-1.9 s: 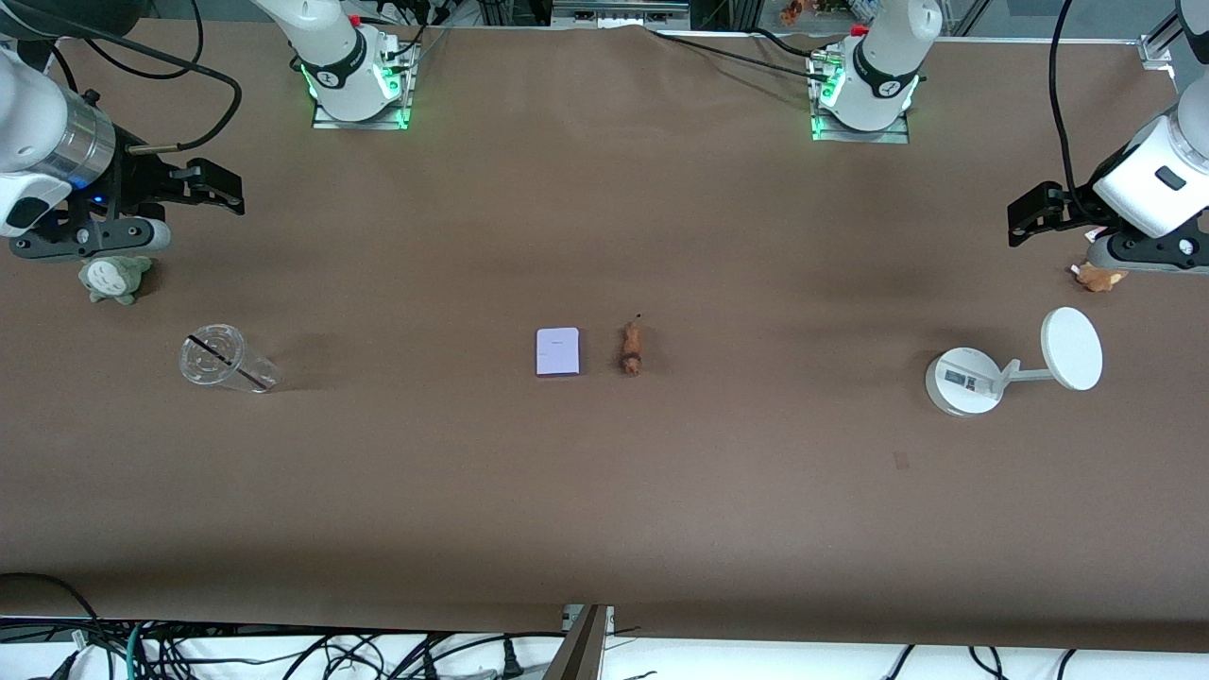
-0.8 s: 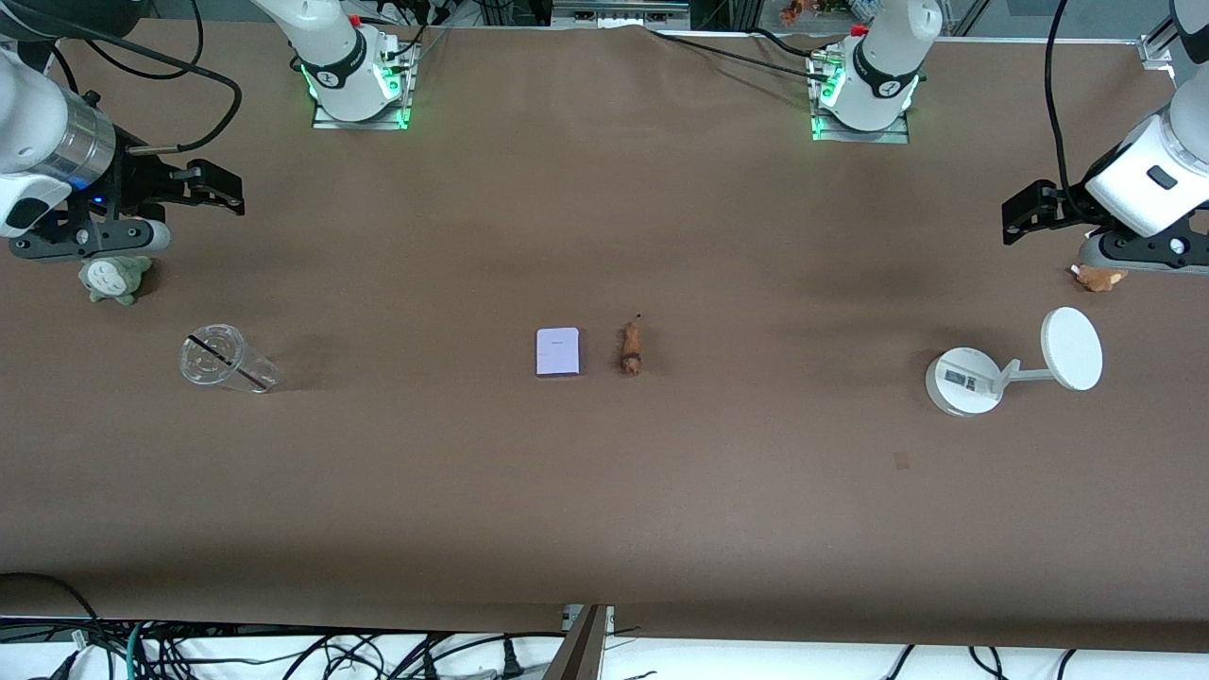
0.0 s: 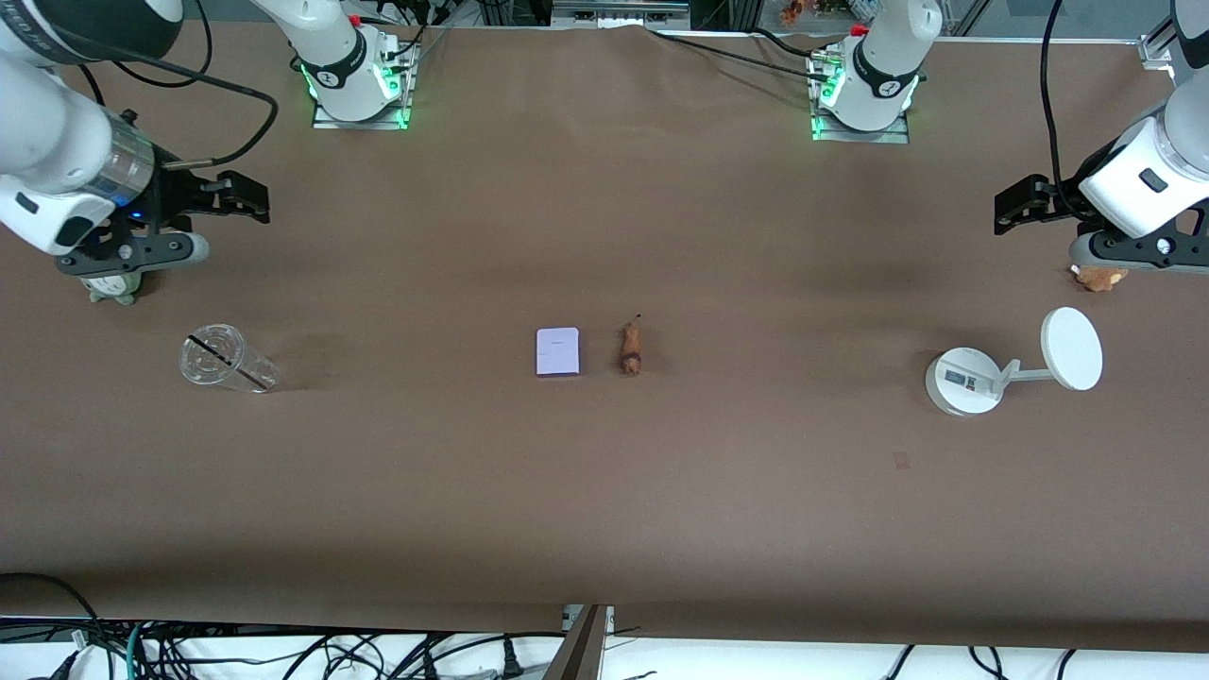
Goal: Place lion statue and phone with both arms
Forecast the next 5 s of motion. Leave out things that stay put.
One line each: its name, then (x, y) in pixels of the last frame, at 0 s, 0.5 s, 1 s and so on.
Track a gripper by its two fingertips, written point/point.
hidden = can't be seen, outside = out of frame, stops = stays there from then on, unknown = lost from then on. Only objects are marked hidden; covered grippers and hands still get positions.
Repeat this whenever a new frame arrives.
robot's left gripper: (999, 227)/(1076, 233) (995, 230)/(1071, 236) (981, 231)/(1055, 238) (843, 252)/(908, 268) (678, 288)/(735, 292) (604, 320)/(655, 327) (600, 336)/(649, 343) (614, 350)/(647, 356) (632, 364)/(651, 366) (746, 358)/(767, 360) (848, 379)/(869, 380)
robot's right gripper: (191, 226)/(262, 216) (203, 230)/(274, 218) (203, 230)/(274, 218) (203, 230)/(274, 219) (203, 231)/(273, 219) (203, 231)/(273, 220) (203, 231)/(273, 220) (203, 231)/(273, 220) (214, 233)/(285, 220) (303, 263)/(371, 254) (420, 316)/(480, 313)

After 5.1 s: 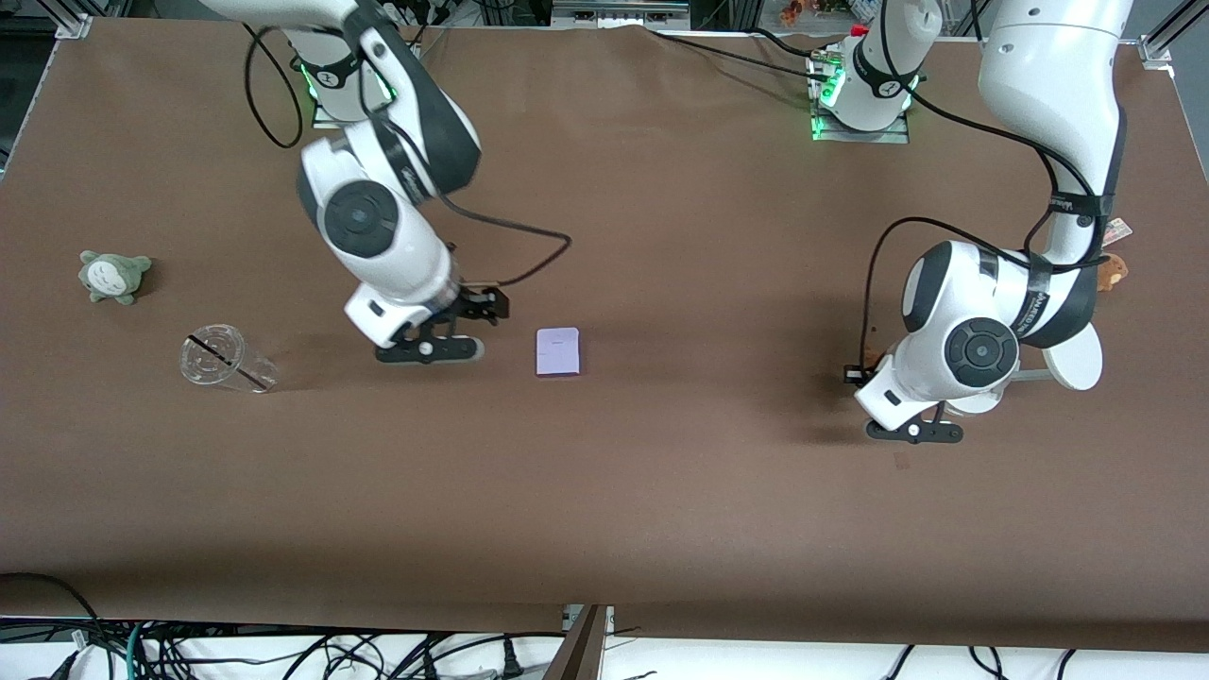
lavender folded phone: (557, 351) (557, 351) (557, 351) (557, 351) (557, 351) (529, 357) (469, 370) (414, 379) (381, 378) (348, 377) (325, 379)
robot's left gripper: (862, 381)/(883, 383) (885, 389)/(905, 391) (892, 388)/(912, 389) (884, 385)/(921, 388) (877, 375)/(934, 380) (880, 344)/(945, 349) (940, 316)/(1017, 318) (956, 307)/(1030, 307) (990, 282)/(1066, 280) (985, 270)/(1061, 268) (983, 270)/(1059, 267)
robot's right gripper: (435, 322)/(493, 320) (501, 346)/(553, 347) (527, 364)/(577, 364) (536, 367)/(584, 363) (542, 367)/(584, 363) (524, 379)/(566, 375) (451, 394)/(495, 389) (385, 399)/(429, 391) (345, 397)/(389, 391) (308, 397)/(351, 393) (306, 394)/(349, 392)

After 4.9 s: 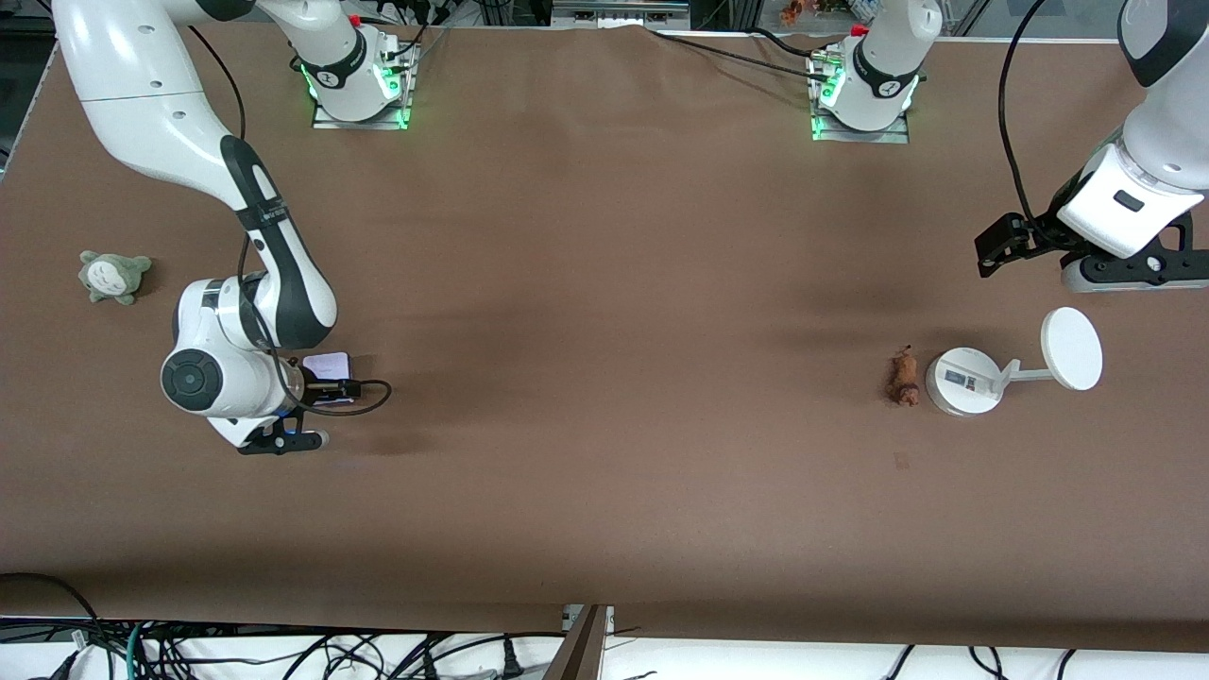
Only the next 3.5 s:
robot's right gripper: (308, 394)/(351, 391) (308, 398)/(350, 395) (308, 399)/(351, 397) (304, 400)/(352, 398) (280, 376)/(333, 373) (217, 303)/(282, 299) (158, 237)/(233, 233) (150, 208)/(227, 204)

